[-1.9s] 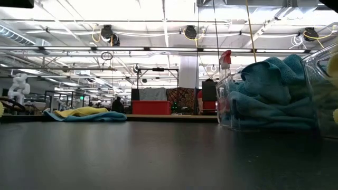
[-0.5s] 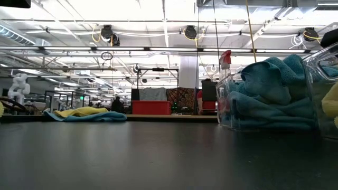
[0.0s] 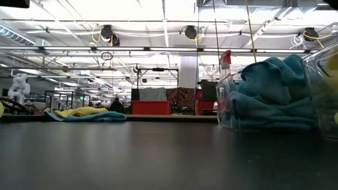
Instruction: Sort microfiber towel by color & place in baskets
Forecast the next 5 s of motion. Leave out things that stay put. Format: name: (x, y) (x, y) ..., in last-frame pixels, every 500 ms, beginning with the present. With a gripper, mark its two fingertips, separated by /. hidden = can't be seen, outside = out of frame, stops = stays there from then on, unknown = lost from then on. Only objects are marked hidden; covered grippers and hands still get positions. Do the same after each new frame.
yellow microfiber towel: hidden hidden hidden hidden hidden hidden (32, 46) (90, 29) (138, 17) (161, 14) (171, 16)

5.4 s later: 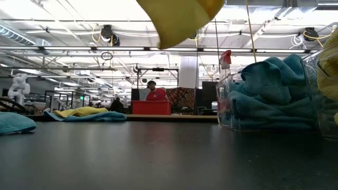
yellow microfiber towel: (329, 69) (329, 73) (329, 85) (329, 95) stops
yellow microfiber towel: (180, 17) (268, 28) (326, 49) (335, 64) hidden hidden hidden hidden hidden hidden hidden

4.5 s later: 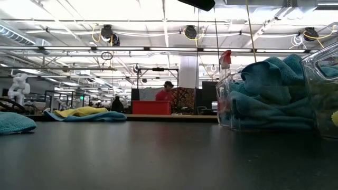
yellow microfiber towel: (329, 97) (329, 97) (329, 97) (330, 99) (332, 103) stops
left gripper: outside outside outside outside outside outside (160, 57)/(164, 55) (151, 71)/(154, 70) (135, 96)/(138, 96) (85, 82)/(101, 81) (34, 63)/(39, 64)

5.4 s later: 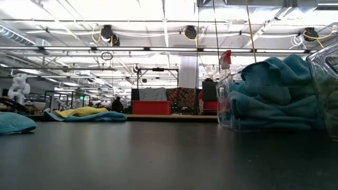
teal microfiber towel: (15, 123) (28, 121) (42, 120) (55, 118) (169, 81) (256, 46) (240, 28) (245, 23) (262, 19) (264, 16) (248, 20)

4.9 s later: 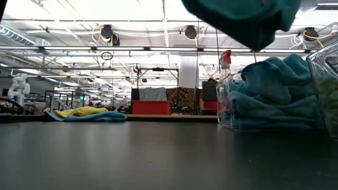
teal microfiber towel: (246, 17) (255, 31) (265, 43) (273, 64) (277, 85) (281, 78) (288, 64) (286, 70) (284, 75) (283, 79) (283, 76)
clear basket of teal towels: (271, 101) (271, 101) (271, 101) (271, 101) (271, 101) (274, 100) (276, 100) (276, 100) stops
right gripper: outside (265, 12)/(268, 12) (268, 30)/(271, 30) (283, 69)/(286, 69) (289, 97)/(293, 97) (290, 85)/(295, 85) (292, 59)/(301, 61) (287, 67)/(300, 70) (283, 76)/(298, 79) (280, 82)/(297, 85) (282, 79)/(300, 83)

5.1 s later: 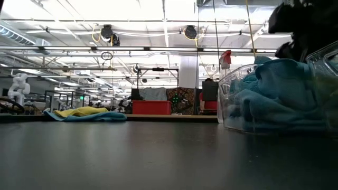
yellow microfiber towel: (81, 112) (81, 112) (81, 112) (81, 112) (81, 112) (81, 112) (84, 109) (95, 101) (105, 93) (123, 75) (135, 61)
left gripper: outside outside outside (162, 96)/(165, 96) (130, 100)/(134, 101) (98, 104)/(106, 108) (89, 103)/(98, 106) (95, 88)/(101, 89) (100, 72)/(103, 73) (120, 41)/(124, 40) (128, 18)/(132, 17)

